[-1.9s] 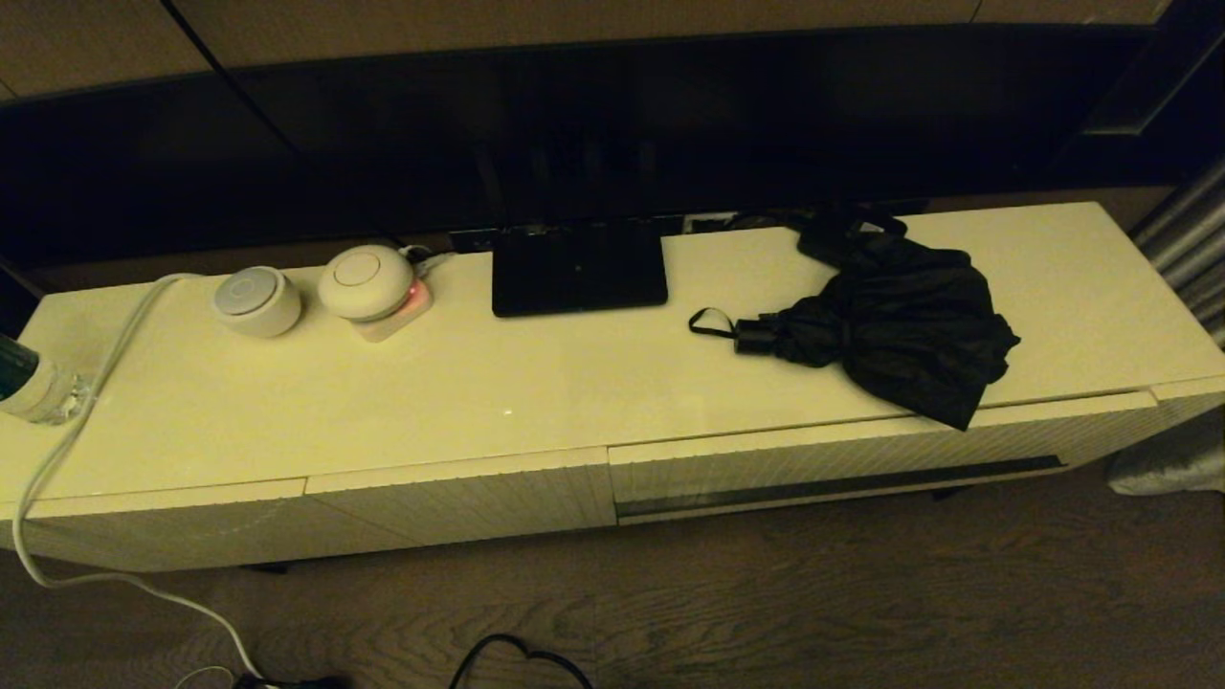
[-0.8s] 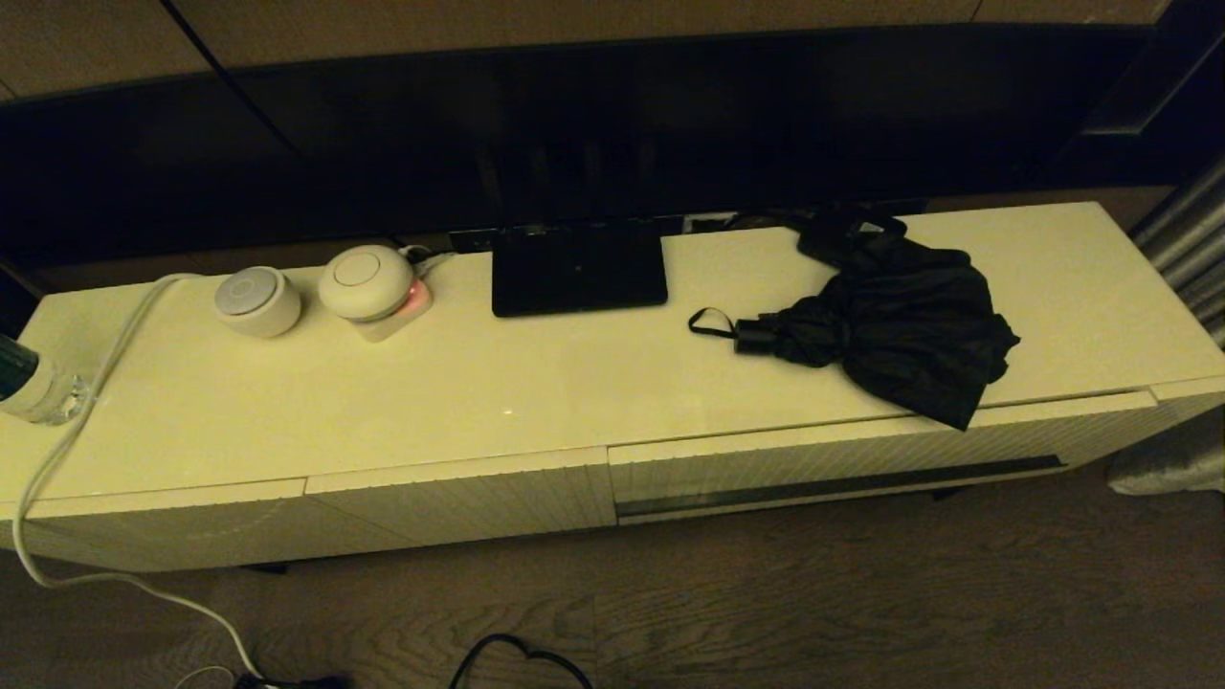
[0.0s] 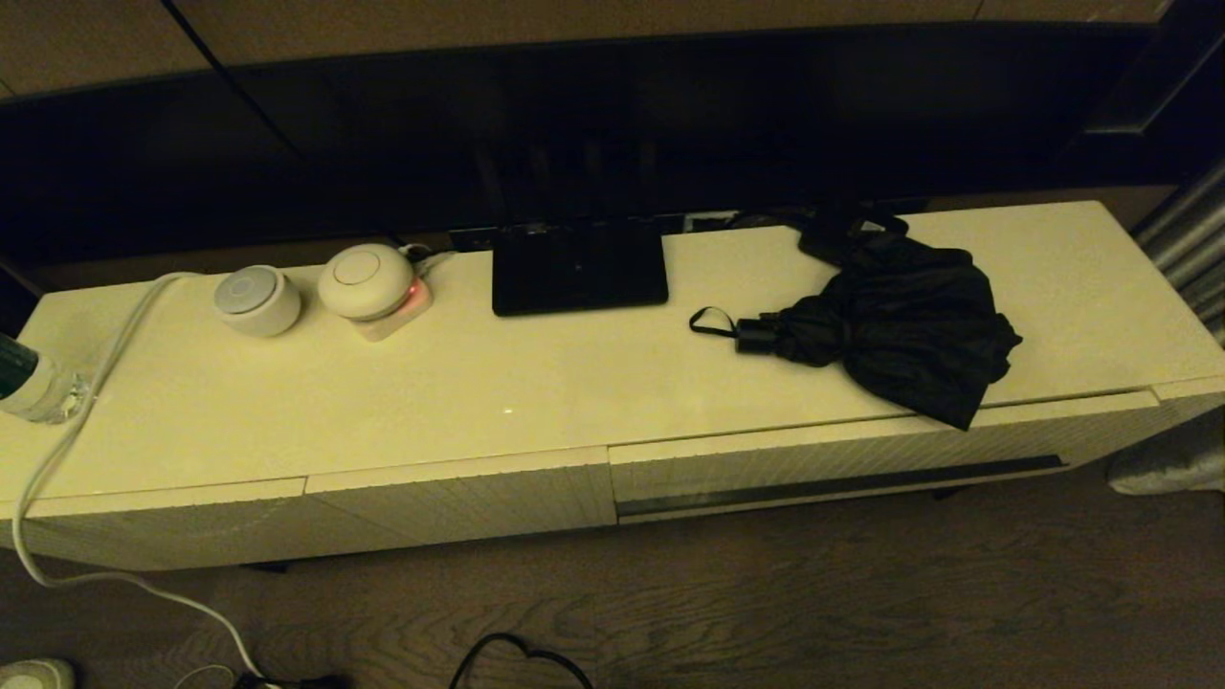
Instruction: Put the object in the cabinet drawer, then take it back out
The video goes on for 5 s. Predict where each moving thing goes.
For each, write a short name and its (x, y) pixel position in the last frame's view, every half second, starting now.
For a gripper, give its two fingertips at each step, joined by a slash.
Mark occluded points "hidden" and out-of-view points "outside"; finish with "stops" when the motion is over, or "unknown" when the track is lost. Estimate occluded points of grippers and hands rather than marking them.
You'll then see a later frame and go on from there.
robot's right gripper: outside (1024, 483)/(1025, 480) (931, 533)/(931, 531) (885, 573)/(884, 570) (867, 596)/(858, 563) (854, 606)/(833, 535) (827, 568)/(812, 491) (815, 557)/(803, 480) (813, 557)/(802, 480) (822, 579)/(807, 501) (842, 632)/(822, 544)

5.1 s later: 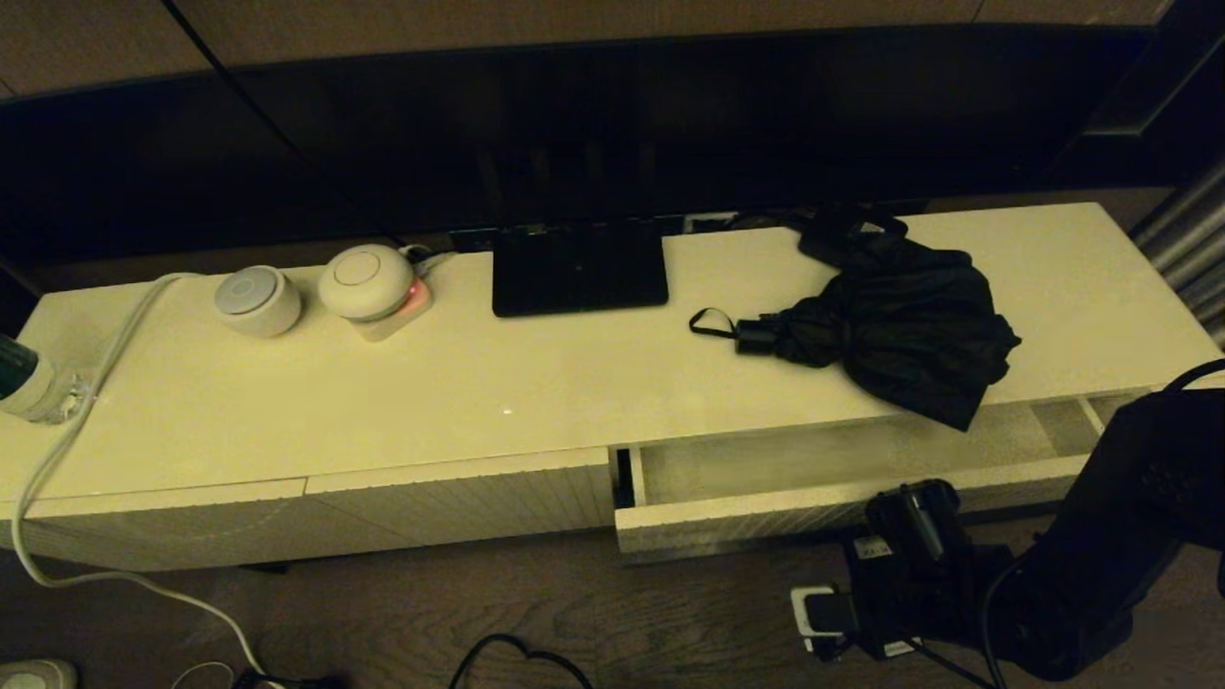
white cabinet drawer: (882, 473) (890, 496) (890, 496) (890, 496) (890, 496) (890, 496) (890, 496) (890, 496) (890, 496) (896, 509) (905, 542)
robot's right gripper: (848, 648)/(826, 557) outside/(841, 590) (900, 679)/(878, 594) (964, 632)/(964, 629) (1065, 665)/(1065, 662) (946, 572)/(948, 572) (889, 506)/(891, 506) (858, 482)/(860, 482) (866, 515)/(868, 514) (900, 569)/(902, 568) (930, 644)/(932, 643)

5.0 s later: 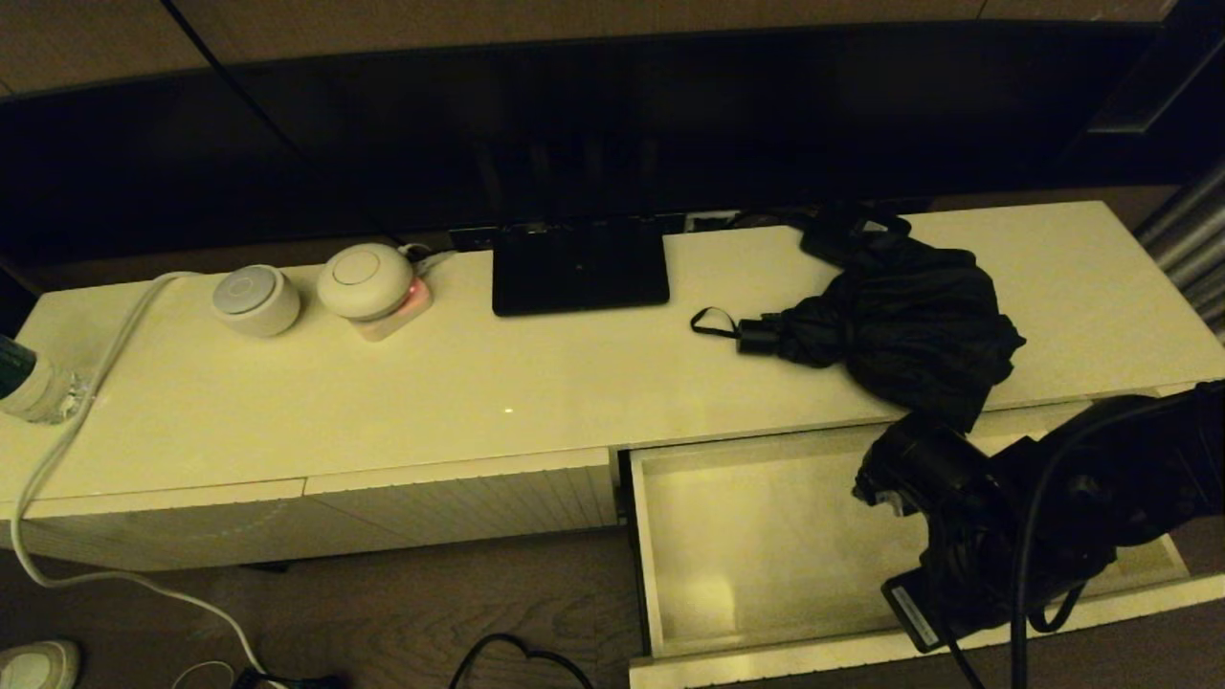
robot's right gripper: (930, 644)/(932, 643) outside (973, 658)/(975, 657) (1069, 585)/(1070, 582) (987, 464)/(987, 462) (907, 444)/(901, 420) (888, 438)/(869, 361) (877, 401)/(863, 313) (868, 358)/(865, 267) (868, 359)/(870, 275) (872, 361)/(871, 324)

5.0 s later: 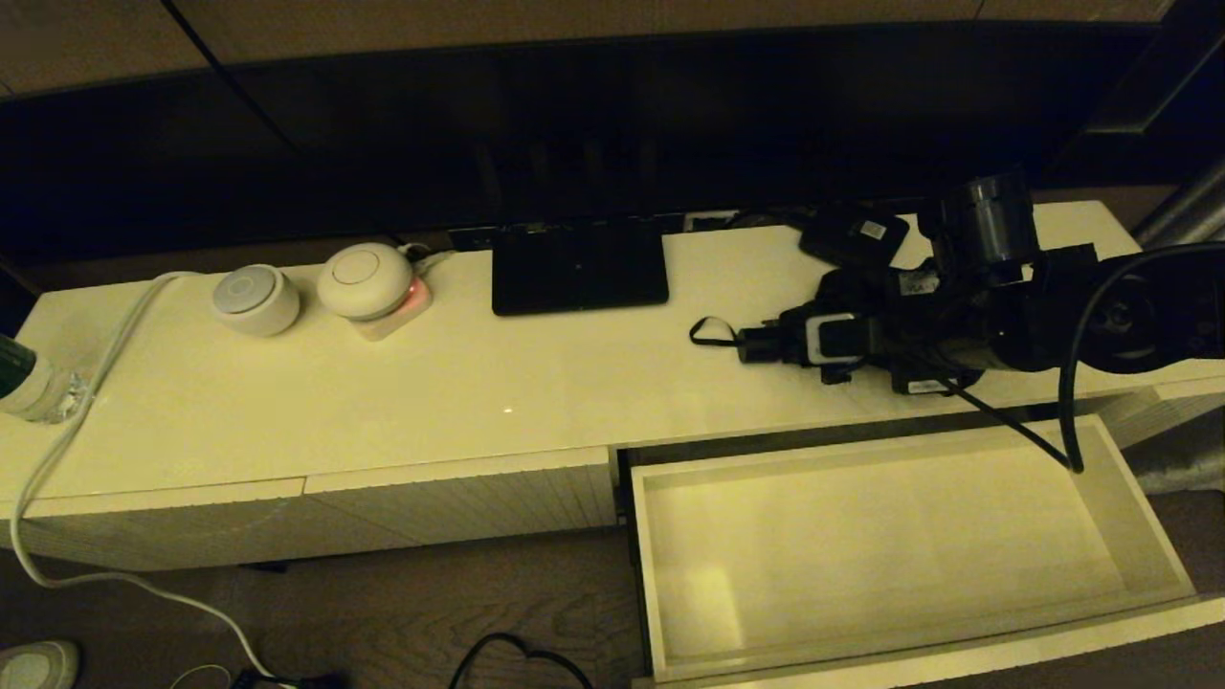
black folding umbrella: (881, 327) (893, 324) (937, 378) (964, 481) (952, 543) (918, 546) (899, 550) stops
robot's right gripper: (872, 361)/(871, 324) (885, 349)/(886, 313) (942, 360)/(943, 318) (1006, 547)/(1000, 498) (958, 584)/(952, 539) (925, 585)/(920, 545) (920, 593)/(913, 521) (959, 562)/(955, 465) (1048, 671)/(1047, 667) outside outside

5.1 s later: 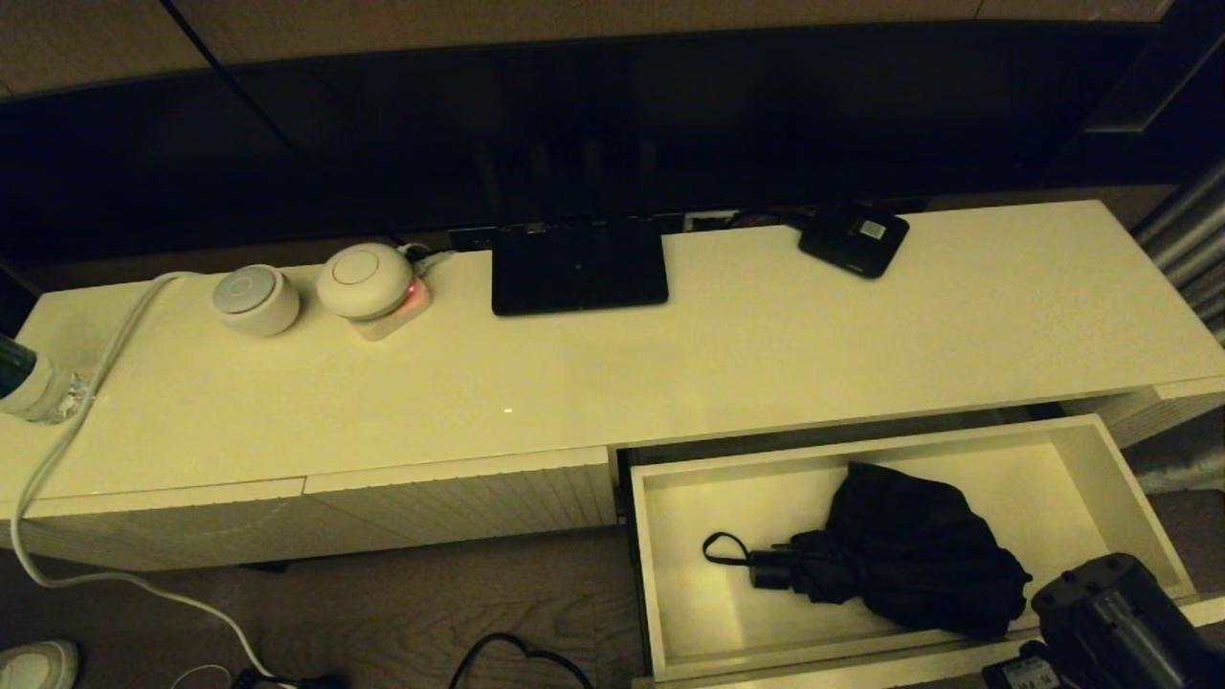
black folding umbrella: (896, 553) (893, 544) (875, 498) (859, 457) (844, 431) hidden hidden hidden hidden hidden hidden
white cabinet drawer: (909, 557) (907, 549) (896, 515) (886, 483) (875, 457) (871, 444) stops
robot's right gripper: outside (941, 670)/(941, 667) (911, 603)/(910, 601) (871, 532)/(871, 530) (855, 474)/(856, 472) (846, 445)/(846, 443) (897, 506)/(897, 504) (1026, 636)/(1025, 633) outside outside/(978, 655) outside/(891, 597)

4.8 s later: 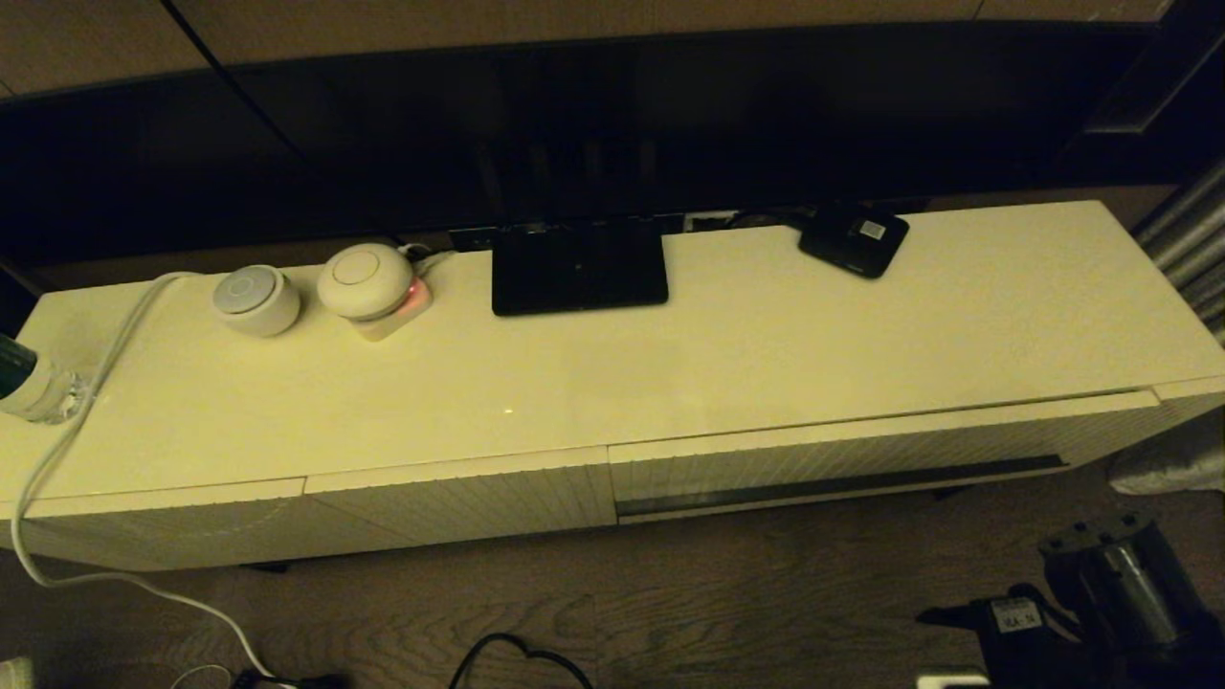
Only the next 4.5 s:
robot's right gripper: outside/(914, 613) (884, 684)/(859, 581) (852, 643)/(831, 544) (842, 612)/(827, 518) (833, 587)/(822, 499) (826, 585)/(815, 498) (818, 567)/(811, 483) (811, 555)/(806, 473) (812, 567)/(806, 485) (822, 596)/(812, 510)

